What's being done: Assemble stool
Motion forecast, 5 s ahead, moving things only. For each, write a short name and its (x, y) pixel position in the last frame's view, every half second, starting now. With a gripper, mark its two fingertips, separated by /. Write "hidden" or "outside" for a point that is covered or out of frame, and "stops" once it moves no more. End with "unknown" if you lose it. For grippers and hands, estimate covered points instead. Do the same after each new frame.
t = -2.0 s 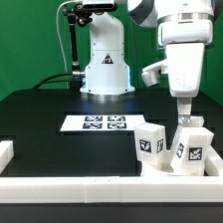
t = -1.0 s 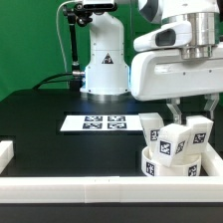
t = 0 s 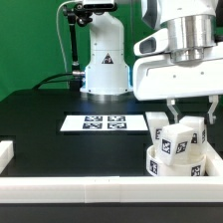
white tagged stool leg: (175, 145) (168, 142) (164, 143) stops
white tagged stool leg: (159, 134) (163, 132) (165, 131) stops
gripper: (186, 124)/(206, 123) (187, 123)/(204, 123) (188, 124)/(199, 124) (190, 117)/(213, 116) (194, 109)/outside (199, 107)/outside (196, 108)/outside (196, 111)/outside (198, 111)/(214, 108) (211, 117)/(204, 114) (211, 125)/(193, 120)

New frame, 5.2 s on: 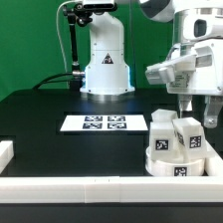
white tagged stool leg: (191, 139) (191, 139) (190, 141) (192, 141) (197, 140) (199, 140) (200, 140) (200, 141) (201, 141) stops
white tagged stool leg: (163, 143) (163, 143) (161, 144) (162, 145) (166, 143) (168, 144) (170, 147) (171, 149) (171, 148) (171, 145) (169, 143)
white tagged stool leg: (165, 131) (165, 131) (167, 132) (169, 133) (169, 131) (167, 132) (165, 134) (164, 135) (163, 135) (164, 133) (165, 131)
gripper: (208, 126)/(189, 122) (202, 132)/(185, 126) (197, 130)/(188, 127) (193, 130)/(191, 127) (196, 128)/(207, 126) (194, 127)/(212, 126) (193, 127)/(214, 127) (192, 127)/(213, 128) (195, 126)/(213, 129) (199, 126)/(211, 129) (204, 125)/(210, 130)

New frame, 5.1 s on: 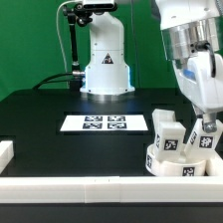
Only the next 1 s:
white tagged stool leg: (169, 143) (166, 143) (163, 144)
gripper: (205, 125)/(210, 130) (207, 123)/(212, 132) (216, 101)/outside

